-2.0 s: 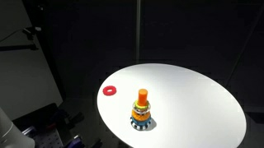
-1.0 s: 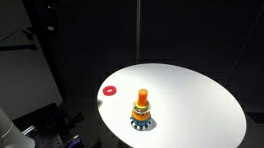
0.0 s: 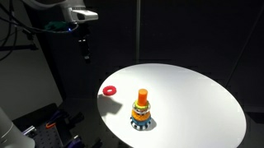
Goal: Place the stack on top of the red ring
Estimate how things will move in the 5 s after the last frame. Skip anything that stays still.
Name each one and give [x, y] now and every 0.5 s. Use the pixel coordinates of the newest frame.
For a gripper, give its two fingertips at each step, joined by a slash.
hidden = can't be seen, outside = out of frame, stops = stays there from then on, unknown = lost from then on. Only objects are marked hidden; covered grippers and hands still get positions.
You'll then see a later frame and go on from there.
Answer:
red ring: [109, 90] [109, 90] [109, 90] [109, 90] [109, 90] [109, 90] [109, 90] [109, 90] [109, 91] [111, 93] [114, 97]
gripper: [88, 64]/[89, 58] [90, 67]/[90, 61] [92, 69]/[93, 63] [99, 79]/[100, 72] [102, 89]/[102, 83] [106, 92]/[105, 86] [109, 94]/[108, 87] [110, 95]/[109, 89] [111, 99]/[110, 92] [112, 100]/[111, 95] [115, 102]/[115, 99]

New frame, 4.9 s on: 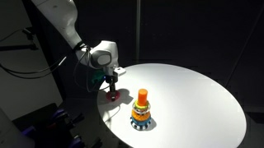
red ring: [113, 95] [117, 100] [119, 107] [122, 112] [126, 108] [128, 106] stops
gripper: [114, 101]/[114, 98] [117, 106]/[117, 104] [119, 114]/[119, 111] [120, 120]/[121, 116] [123, 117]/[125, 113] [129, 113]/[130, 109] [128, 114]/[130, 107] [124, 110]/[128, 102] [128, 102]/[133, 95] [134, 100]/[140, 92] [138, 102]/[144, 94]

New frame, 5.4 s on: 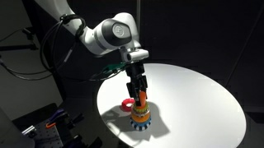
colourful ring stack with orange post: [141, 113] [139, 117] [139, 111] [136, 103] [133, 96] [130, 92] stops
gripper: [140, 106]/[146, 100] [142, 107]/[146, 102] [141, 100]/[145, 96] [139, 89]/[142, 85] [134, 83]/[137, 80] [132, 81]/[134, 78] [131, 82]/[133, 79] [131, 83]/[133, 80] [132, 82]/[134, 79] [130, 81]/[135, 76] [126, 80]/[131, 74]

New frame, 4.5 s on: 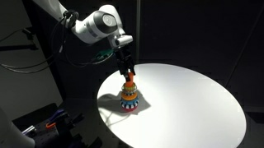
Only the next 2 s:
gripper: [130, 81]/[135, 76] [126, 80]/[131, 74] [120, 79]/[123, 73] [117, 75]/[120, 70] [114, 66]/[115, 61]

